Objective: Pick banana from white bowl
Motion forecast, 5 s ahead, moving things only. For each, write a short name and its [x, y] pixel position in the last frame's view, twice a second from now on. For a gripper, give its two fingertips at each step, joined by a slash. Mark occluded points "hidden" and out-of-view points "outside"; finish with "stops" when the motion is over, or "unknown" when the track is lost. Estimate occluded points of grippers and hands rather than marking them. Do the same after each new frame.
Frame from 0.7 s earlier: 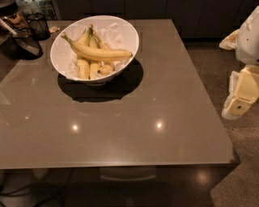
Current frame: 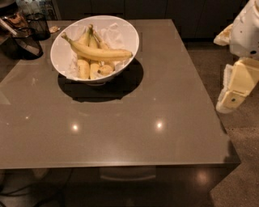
robot gripper: [221, 109]/[216, 41] [203, 95]/[196, 32] [184, 81]/[176, 23] [168, 69]/[163, 16] [143, 50]/[138, 2] [134, 46]/[132, 0] [123, 49]/[122, 5] [110, 55]/[111, 12] [103, 61]/[105, 21] [100, 67]/[102, 30] [100, 68]/[102, 38]

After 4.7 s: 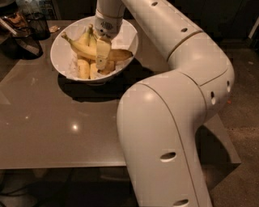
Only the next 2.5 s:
yellow banana: [97, 52] [97, 52] [97, 53] [97, 52] [94, 46] [94, 47]
robot gripper: [100, 69]/[102, 34] [101, 67]/[103, 40] [101, 66]/[104, 46] [103, 64]/[105, 49] [102, 58]/[104, 43] [102, 60]/[105, 44]

